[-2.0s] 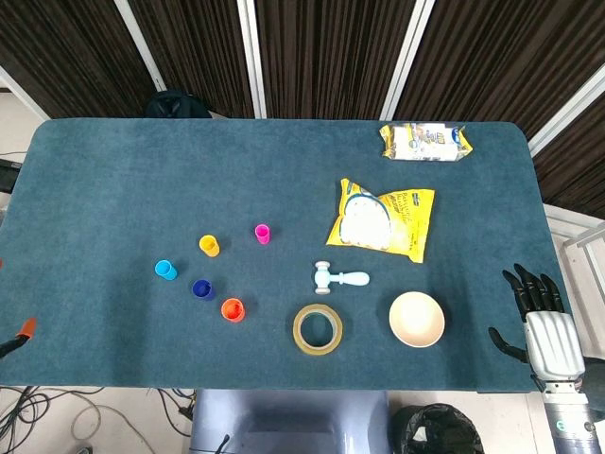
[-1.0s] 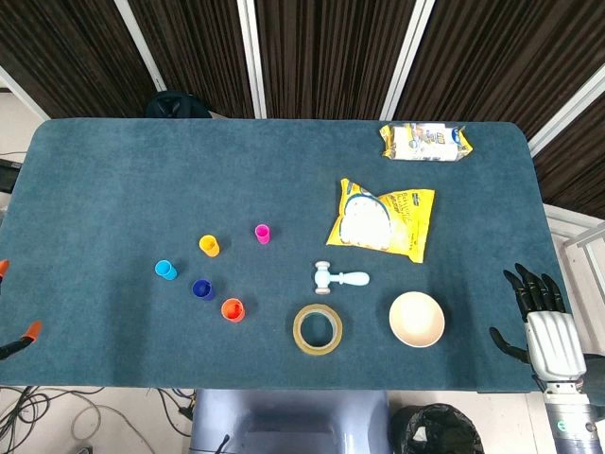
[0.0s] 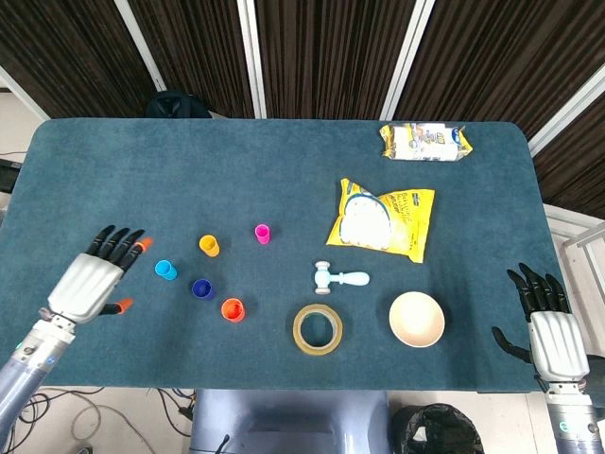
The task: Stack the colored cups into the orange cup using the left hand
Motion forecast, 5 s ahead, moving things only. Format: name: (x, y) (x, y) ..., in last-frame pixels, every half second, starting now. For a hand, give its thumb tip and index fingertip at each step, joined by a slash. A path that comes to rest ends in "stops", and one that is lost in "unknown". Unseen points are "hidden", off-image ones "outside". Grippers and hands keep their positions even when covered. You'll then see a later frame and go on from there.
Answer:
dark blue cup: (203, 289) (203, 289) (203, 289) (203, 289) (203, 289) (202, 289) (215, 288) (230, 297) (229, 304) stops
left robot hand: (130, 301)/(151, 239) (157, 310)/(184, 260) (174, 306)/(200, 264) (188, 301)/(212, 268) (194, 300)/(216, 272) (195, 299)/(213, 278) (208, 297)/(227, 277) (222, 307)/(243, 286) (220, 312)/(241, 292) (219, 318)/(247, 285) (199, 294)/(227, 251)
right robot hand: (493, 328)/(509, 270) (496, 327)/(512, 270) (498, 327)/(514, 270) (499, 327)/(515, 270) (499, 327)/(514, 270) (500, 327)/(516, 269) (499, 326)/(516, 269) (501, 326)/(518, 268) (501, 325)/(519, 268) stops

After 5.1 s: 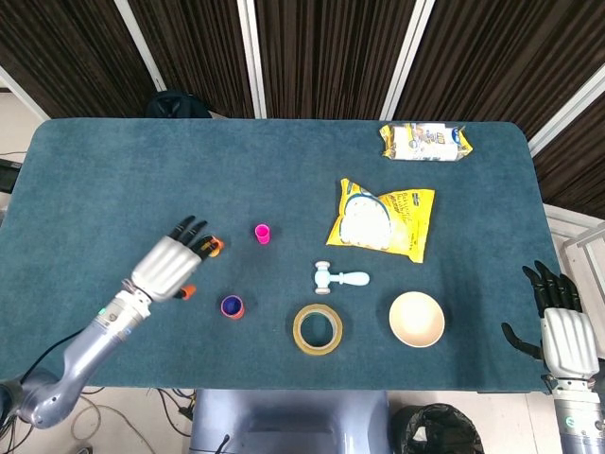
yellow cup: (209, 246) (209, 246) (209, 246) (209, 246) (209, 246) (209, 246) (211, 245) (223, 253) (231, 272) (228, 292) (228, 300)
left robot hand: (194, 288)/(221, 243) (171, 251)/(191, 201) (192, 257)/(211, 217) (202, 257)/(221, 226) (202, 257)/(218, 230) (203, 254)/(216, 232) (205, 252)/(216, 233) (215, 260)/(228, 239) (222, 278)/(237, 257) (219, 297)/(236, 278) (219, 304)/(236, 285)

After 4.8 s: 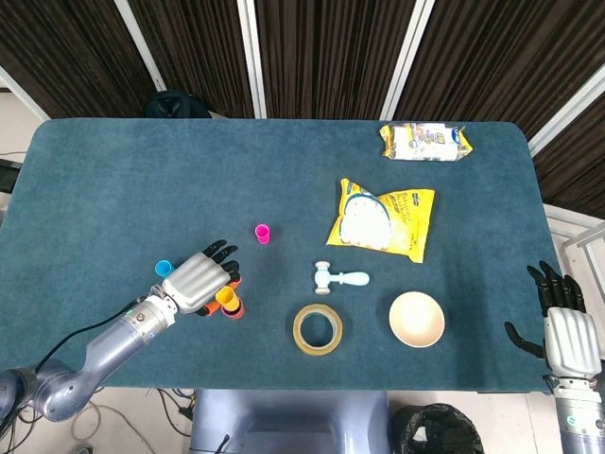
light blue cup: (165, 270) (165, 270) (165, 270) (165, 270) (165, 270) (165, 270) (165, 270) (165, 270) (166, 270) (173, 266) (205, 279)
left robot hand: (218, 304)/(235, 284) (220, 305)/(237, 287) (222, 308)/(240, 290) (210, 305)/(241, 265) (154, 290)/(175, 245) (142, 282)/(159, 241) (158, 283)/(175, 253) (160, 281)/(174, 257) (162, 277)/(174, 257) (167, 274)/(179, 254) (198, 287)/(212, 266)

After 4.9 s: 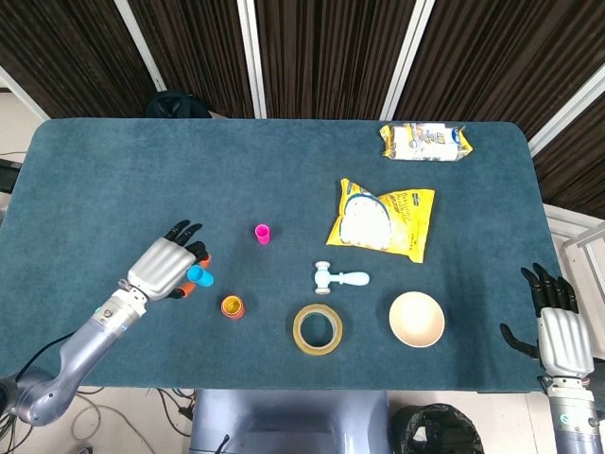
light blue cup: (199, 276) (225, 288) (230, 297) (230, 301) stops
left robot hand: (193, 285)/(206, 263) (218, 296)/(234, 276) (222, 305)/(239, 286) (221, 307)/(248, 274) (221, 296)/(253, 251) (227, 248)/(250, 198) (247, 245)/(268, 201) (259, 247)/(276, 216) (256, 245)/(270, 219) stops
right robot hand: (502, 324)/(522, 269) (505, 323)/(527, 267) stops

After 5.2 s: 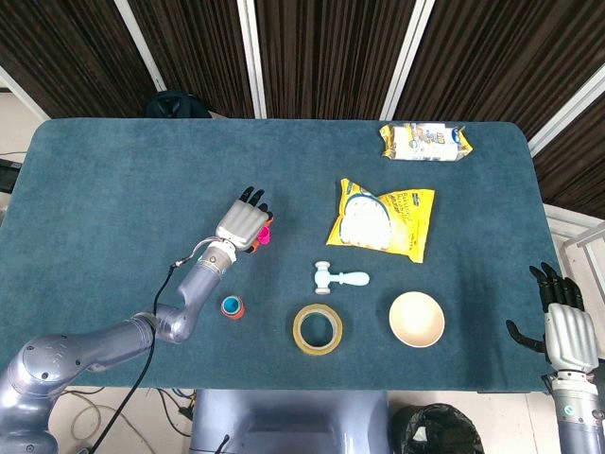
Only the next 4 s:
pink cup: (263, 234) (265, 235) (268, 232) (228, 253) (208, 284) (220, 297) (228, 301) stops
left robot hand: (258, 242)/(269, 222) (260, 241)/(271, 223) (262, 238)/(273, 219) (221, 259)/(233, 239) (201, 290)/(213, 271) (213, 303)/(226, 285) (220, 307)/(238, 286) (220, 309)/(247, 280) (196, 293)/(222, 254)

